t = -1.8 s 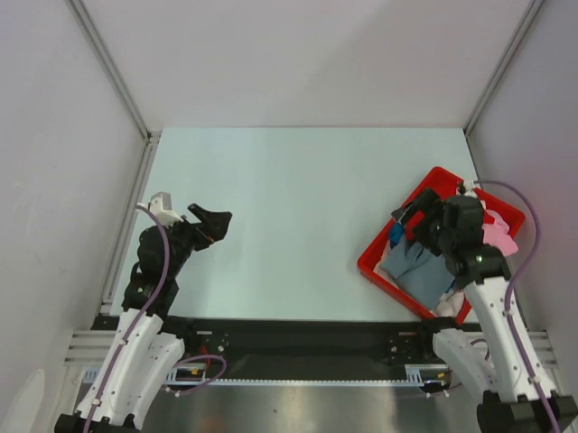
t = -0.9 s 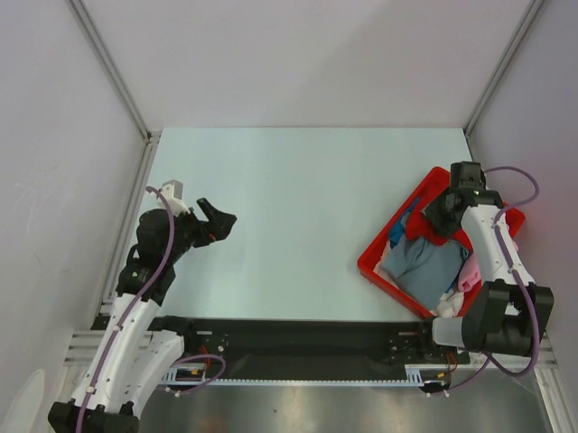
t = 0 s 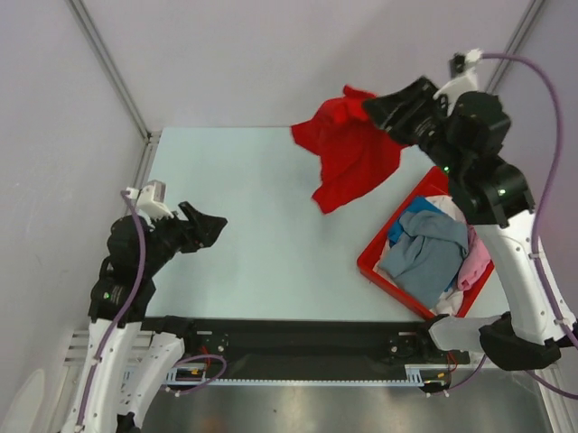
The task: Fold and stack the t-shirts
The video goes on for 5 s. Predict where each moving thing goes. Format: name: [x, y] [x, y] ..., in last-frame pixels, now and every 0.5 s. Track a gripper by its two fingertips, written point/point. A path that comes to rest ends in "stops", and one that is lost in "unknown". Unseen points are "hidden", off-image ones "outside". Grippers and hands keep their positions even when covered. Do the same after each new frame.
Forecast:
red t-shirt: [349, 149] [298, 230] [298, 231] [298, 231] [298, 231] [296, 227] [269, 171] [274, 188] [272, 204] [267, 219] [266, 221]
robot's left gripper: [205, 222]/[224, 218] [238, 241]/[252, 238] [259, 236]/[273, 231] [256, 208]/[269, 201] [252, 207]/[259, 202] [245, 185]/[245, 185] [177, 154]/[177, 154] [191, 144]/[191, 144] [230, 76]/[230, 76] [151, 201]/[178, 184] [190, 251]/[210, 236]
robot's right gripper: [364, 101]/[372, 107] [333, 230]/[353, 236] [318, 243]/[339, 244] [309, 207]/[327, 210] [325, 191]/[338, 194] [333, 174]/[333, 174] [361, 94]/[361, 94] [354, 94]/[354, 94] [349, 16]/[349, 16] [227, 212]/[241, 204] [316, 207]/[330, 209]

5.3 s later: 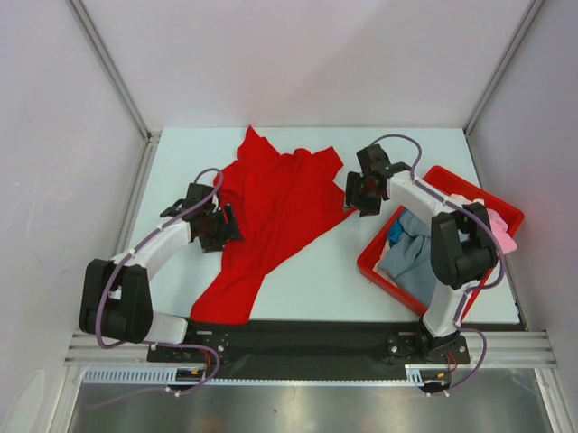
red t-shirt: [266, 221] [266, 221] [266, 220] [266, 220] [266, 219] [266, 219] [266, 219] [266, 217] [273, 194] stops
robot's left gripper: [223, 248]/[242, 240] [226, 255]/[241, 251] [240, 259]/[242, 258] [207, 237]/[207, 237] [209, 238]/[209, 238] [210, 238]/[210, 238] [210, 238]/[210, 238] [206, 238]/[206, 238] [200, 202]/[200, 202] [193, 235]/[205, 225] [203, 264]/[213, 255]
robot's right gripper: [343, 211]/[359, 214] [356, 210]/[365, 213] [357, 208]/[366, 212] [357, 203]/[360, 205] [354, 204]/[360, 208] [356, 207]/[366, 214] [355, 204]/[362, 211] [358, 205]/[358, 205] [374, 197]/[374, 197] [369, 193]/[369, 193] [367, 194]/[367, 194]

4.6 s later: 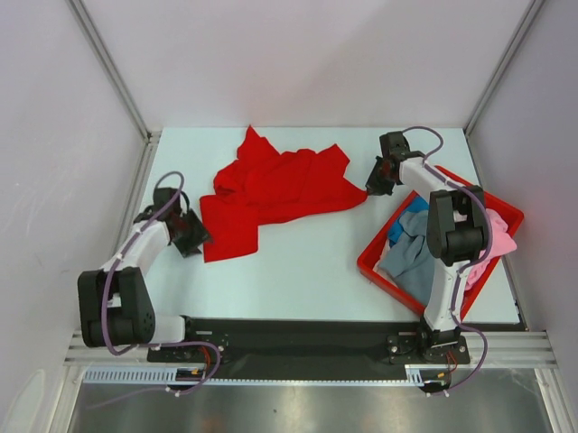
red t-shirt: [273, 191] [273, 191] [273, 191] [273, 191] [273, 191] [276, 188] [273, 179] [280, 179] [313, 204] [325, 217] [326, 217]
robot's left gripper: [200, 250]/[211, 241] [202, 262]/[211, 255] [198, 256]/[207, 249] [199, 259]/[207, 253] [204, 249]/[206, 248] [201, 231]/[201, 231] [186, 181]/[186, 181] [103, 109]/[103, 109] [93, 170]/[93, 170] [259, 260]/[271, 259] [308, 262]/[323, 266]
robot's right gripper: [368, 193]/[368, 193] [367, 194]/[367, 194] [367, 195]/[367, 195] [367, 195]/[367, 195] [368, 197]/[368, 197] [366, 197]/[366, 197] [357, 180]/[357, 180] [377, 144]/[377, 144] [391, 156]/[391, 156] [371, 174]/[371, 174] [382, 183]/[382, 183]

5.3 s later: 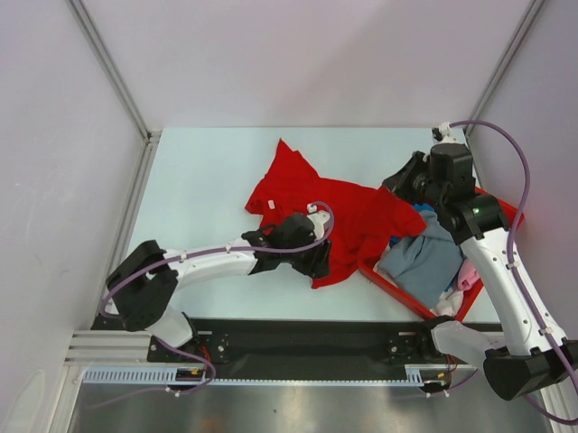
red t-shirt: [326, 217] [326, 217] [326, 217] [326, 217] [326, 217] [326, 216] [325, 205] [277, 206] [139, 227] [188, 247] [216, 180]
robot's left gripper: [317, 266]/[329, 273] [310, 275]/[323, 284] [311, 270]/[323, 278] [317, 271]/[329, 279] [319, 273]/[328, 277] [322, 270]/[325, 271] [304, 245]/[304, 245] [215, 135]/[215, 135] outside [130, 77]/[130, 77] [161, 40]/[161, 40]
robot's right gripper: [386, 182]/[386, 182] [386, 182]/[386, 182] [386, 182]/[386, 182] [385, 183]/[385, 183] [385, 183]/[385, 183] [385, 183]/[385, 183] [386, 186]/[386, 186] [362, 146]/[362, 146] [353, 133]/[353, 133] [340, 115]/[340, 115] [354, 85]/[354, 85]

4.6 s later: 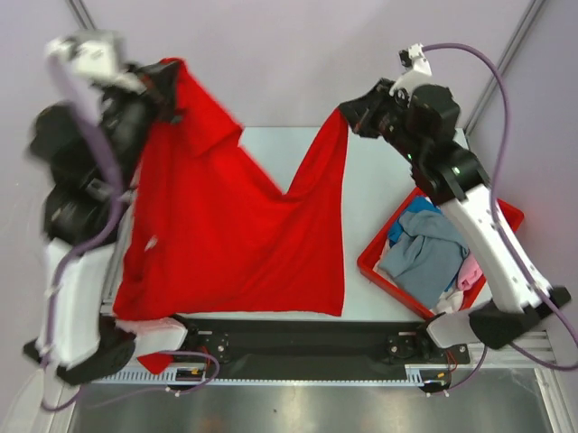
red t-shirt: [230, 226] [211, 163] [188, 183] [245, 239] [290, 223] [288, 211] [291, 206] [291, 207] [290, 206] [283, 207] [282, 207]
robot's left gripper: [168, 59]/[168, 59] [153, 34]/[153, 34] outside [180, 66]/[180, 66] [224, 146]/[224, 146] [229, 112]/[230, 111] [221, 133]/[225, 131] [230, 174]/[230, 174] [217, 182]/[217, 182] [189, 193]/[189, 193] [211, 156]/[226, 143]
robot's right gripper: [342, 105]/[342, 105] [360, 80]/[360, 80] [440, 91]/[440, 91] [345, 102]/[345, 102] [338, 128]/[338, 128] [370, 113]/[370, 113] [381, 115]/[381, 115] [376, 116]/[376, 116] [375, 122]/[375, 122] [362, 133]/[362, 133] [364, 116]/[364, 116]

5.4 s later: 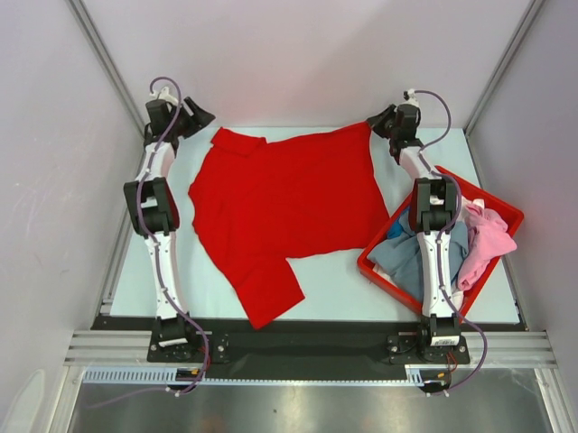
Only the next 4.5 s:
robot's left gripper: [202, 125]/[215, 117] [217, 142]/[228, 133] [211, 145]/[219, 135] [211, 143]/[218, 133] [201, 143]/[210, 130] [203, 150]/[211, 137] [210, 145]/[214, 137] [215, 139]/[215, 139] [209, 125]/[209, 125] [218, 138]/[218, 138]
robot's right gripper: [368, 120]/[368, 120] [366, 122]/[366, 122] [365, 125]/[365, 125] [366, 130]/[366, 130] [366, 132]/[366, 132] [366, 135]/[366, 135] [366, 134]/[366, 134] [366, 133]/[366, 133] [367, 133]/[367, 133] [373, 144]/[373, 144]

